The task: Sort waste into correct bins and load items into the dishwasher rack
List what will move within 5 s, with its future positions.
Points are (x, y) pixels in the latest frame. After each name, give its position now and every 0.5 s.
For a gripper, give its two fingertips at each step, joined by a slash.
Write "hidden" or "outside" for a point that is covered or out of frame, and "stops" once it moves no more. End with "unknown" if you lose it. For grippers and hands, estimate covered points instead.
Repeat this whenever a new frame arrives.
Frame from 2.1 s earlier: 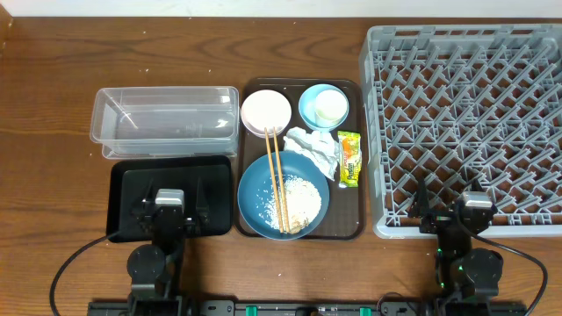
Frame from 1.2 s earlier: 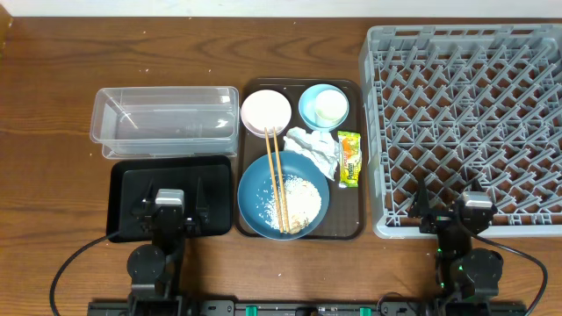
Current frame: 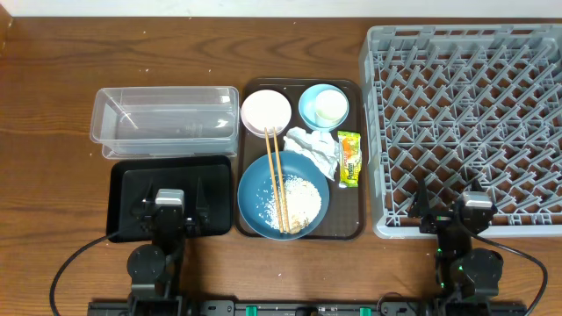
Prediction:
robot's left gripper: (154, 179)/(198, 179) (160, 179)/(203, 180) (172, 179)/(215, 183) (195, 154)/(219, 150) (245, 166)/(246, 166) (310, 180)/(312, 180) (233, 180)/(243, 179) (214, 202)/(215, 202) (256, 191)/(264, 190) (285, 140)/(314, 149) (288, 132)/(314, 143)

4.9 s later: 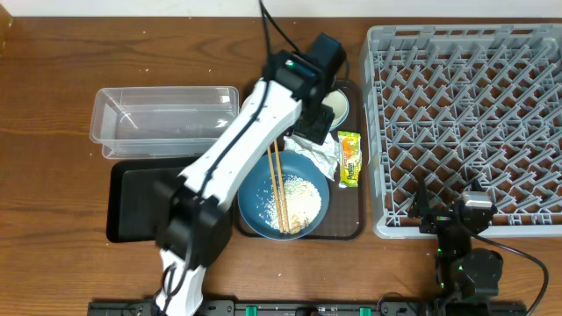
crumpled white napkin: (313, 150) (313, 150) (313, 150) (313, 151) (311, 152) (310, 148) (309, 134) hidden hidden (183, 119) hidden
white cup: (330, 106) hidden hidden hidden hidden (329, 103) (326, 92) stops
robot's left gripper: (288, 124)/(316, 135) (300, 148)/(325, 161) (304, 153)/(328, 165) (307, 151)/(330, 163) (312, 159)/(323, 164) (313, 158)/(314, 158) (305, 125)/(306, 125) (209, 88)/(210, 89) (180, 115)/(182, 115) (174, 122)/(196, 115) (216, 115)/(240, 109)

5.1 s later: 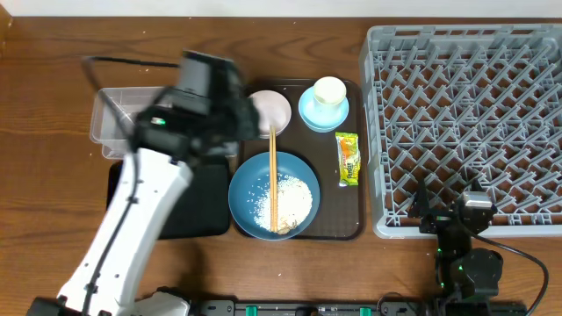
yellow-green snack wrapper: (350, 159) (350, 159) (350, 159) (350, 159) (350, 159) (350, 159) (351, 157) (355, 151) (262, 80) hidden (166, 119)
robot's left gripper: (241, 123)/(266, 119) (323, 154)/(341, 156) (331, 157)/(347, 158) (330, 166)/(344, 168) (335, 169)/(345, 170) (338, 169)/(346, 170) (342, 170)/(342, 170) (345, 159)/(346, 159) (251, 106)/(252, 106) (164, 115)/(165, 114) (154, 122)/(174, 108)

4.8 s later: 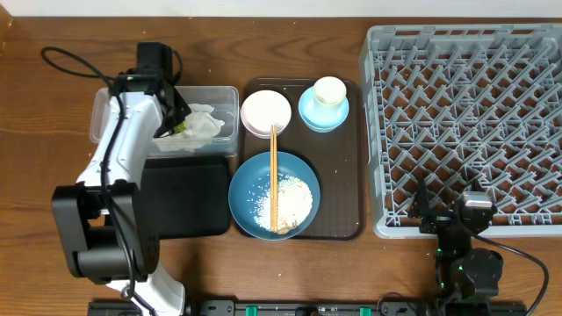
wooden chopstick: (275, 179) (275, 179) (275, 179) (275, 179) (275, 179) (275, 179) (275, 179) (275, 179) (274, 178) (275, 170) (275, 167)
robot's left gripper: (159, 123)/(169, 117) (160, 141)/(182, 124) (162, 173)/(188, 160) (154, 181)/(182, 168) (146, 181)/(176, 165) (120, 189)/(155, 160) stops
robot's right gripper: (422, 177)/(471, 181) (422, 177)/(471, 181) (422, 177)/(471, 181) (404, 182)/(450, 177) (373, 129)/(405, 125) (267, 154)/(272, 152) (266, 169)/(275, 166) (278, 169)/(283, 168) (273, 180)/(278, 179) (274, 176)/(276, 176) (299, 147)/(299, 147)

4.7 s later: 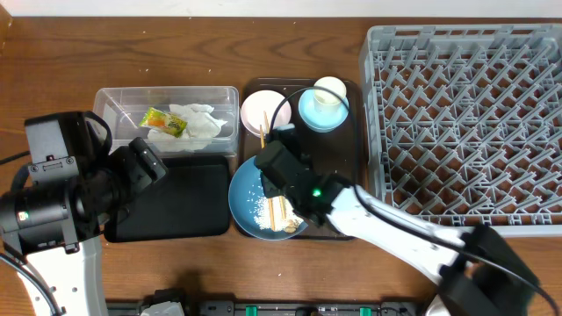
wooden chopstick: (275, 165) (275, 168) (275, 171) (276, 174) (276, 174) (276, 174) (277, 174) (277, 171) (308, 154) (347, 147) (378, 152)
robot's right gripper: (274, 163)/(277, 162) (305, 145)/(308, 144) (275, 176)/(280, 174) (274, 181)/(280, 179) (273, 180)/(280, 178) (273, 178)/(279, 176) (273, 179)/(279, 177) (275, 178)/(276, 178) (289, 162)/(289, 162) (379, 135)/(379, 135) (385, 139)/(393, 138)

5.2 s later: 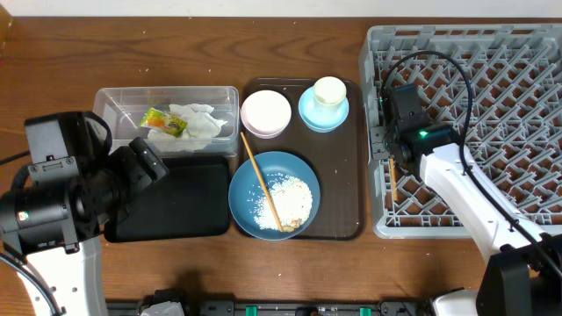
wooden chopstick: (262, 182) (262, 182) (262, 181) (264, 181) (266, 180) (304, 151) (400, 126) (393, 134) (392, 142) (391, 149) (391, 149)
robot's right gripper: (383, 138)/(394, 137) (336, 125)/(347, 123) (264, 165)/(278, 157) (256, 181)/(270, 172) (261, 175)/(263, 174) (294, 133)/(294, 133) (397, 118)/(397, 118) (389, 126)/(390, 126) (383, 123)/(392, 123) (372, 69)/(390, 67) (322, 69)/(335, 64)

